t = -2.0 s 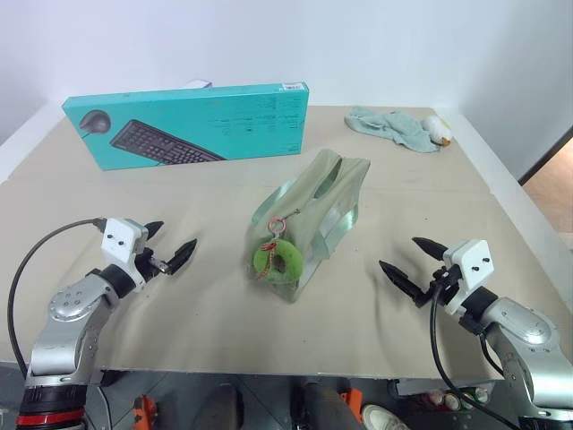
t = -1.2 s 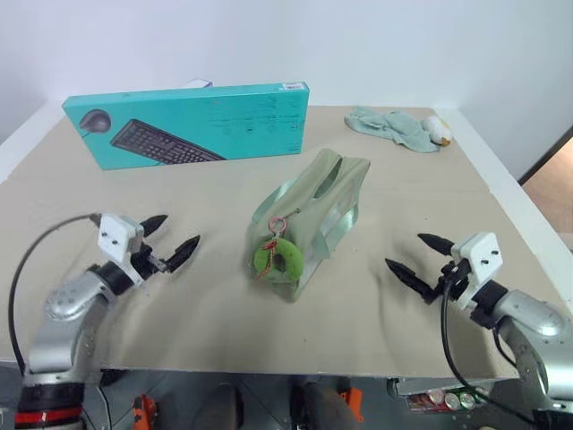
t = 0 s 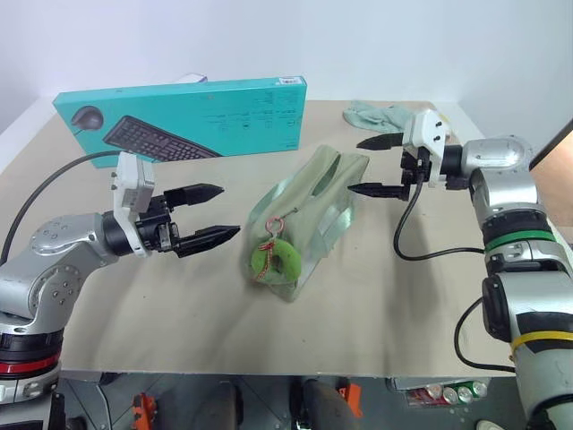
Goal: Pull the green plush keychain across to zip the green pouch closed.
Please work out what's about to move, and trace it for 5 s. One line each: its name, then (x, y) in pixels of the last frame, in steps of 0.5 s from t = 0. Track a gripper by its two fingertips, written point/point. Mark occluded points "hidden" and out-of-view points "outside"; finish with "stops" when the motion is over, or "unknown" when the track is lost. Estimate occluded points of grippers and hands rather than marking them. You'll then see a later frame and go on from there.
green zippered pouch: (306, 220) (303, 220) (293, 221) (301, 213) (301, 213) (299, 211) stops
green plush keychain: (277, 261) (271, 258) (231, 244) (218, 202) (215, 199) (219, 185) stops
left gripper: (225, 190)/(241, 228) (227, 190)/(244, 225) (213, 170)/(233, 202) (198, 176)/(216, 208) (201, 176)/(220, 208) (188, 160)/(209, 192) (189, 178)/(211, 208) (198, 187)/(221, 214) (201, 186)/(224, 212) (196, 182)/(220, 206) (202, 182)/(220, 198)
right gripper: (355, 146)/(346, 187) (352, 165)/(349, 174) (356, 172)/(354, 180) (365, 190)/(361, 198) (364, 194)/(357, 202) (363, 193)/(357, 199) (364, 194)/(351, 207) (370, 202)/(348, 222) (371, 207)/(355, 219) (367, 210)/(360, 215) (366, 210)/(359, 215)

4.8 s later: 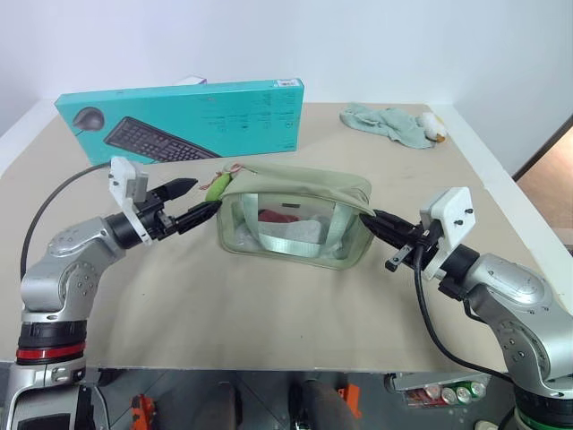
green zippered pouch: (296, 215) (296, 215) (296, 215) (296, 215) (296, 215) (296, 215) (296, 215) (298, 215) (310, 216) (314, 217) (315, 216)
green plush keychain: (218, 187) (215, 185) (249, 165) (281, 168) (277, 173) (274, 173) (274, 173) (277, 173) (287, 176) (292, 174) (343, 170)
left gripper: (198, 180)/(222, 202) (209, 185)/(218, 193) (242, 166)/(247, 172) (274, 172)/(277, 179) (277, 169)/(283, 200) (233, 175)/(244, 206) (230, 184)/(236, 197) (235, 189)/(240, 193) (244, 191)/(250, 195) (248, 193)/(253, 197) (249, 191)/(254, 195)
right gripper: (366, 210)/(359, 215) (366, 210)/(360, 215) (366, 209)/(359, 214) (366, 209)/(358, 214) (365, 209)/(357, 214) (364, 209)/(357, 215) (364, 210)/(356, 215) (382, 195)/(357, 221) (315, 146)/(288, 188) (296, 165)/(285, 187) (348, 161)/(338, 177)

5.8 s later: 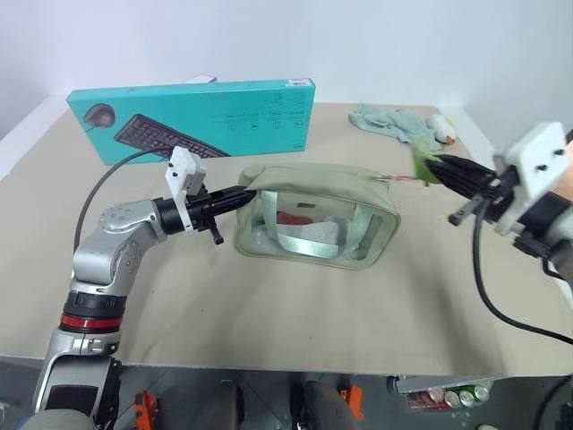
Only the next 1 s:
green plush keychain: (424, 164) (435, 218) (413, 236)
right gripper: (430, 155)/(424, 160) (439, 214)/(434, 219) (413, 229)/(408, 234)

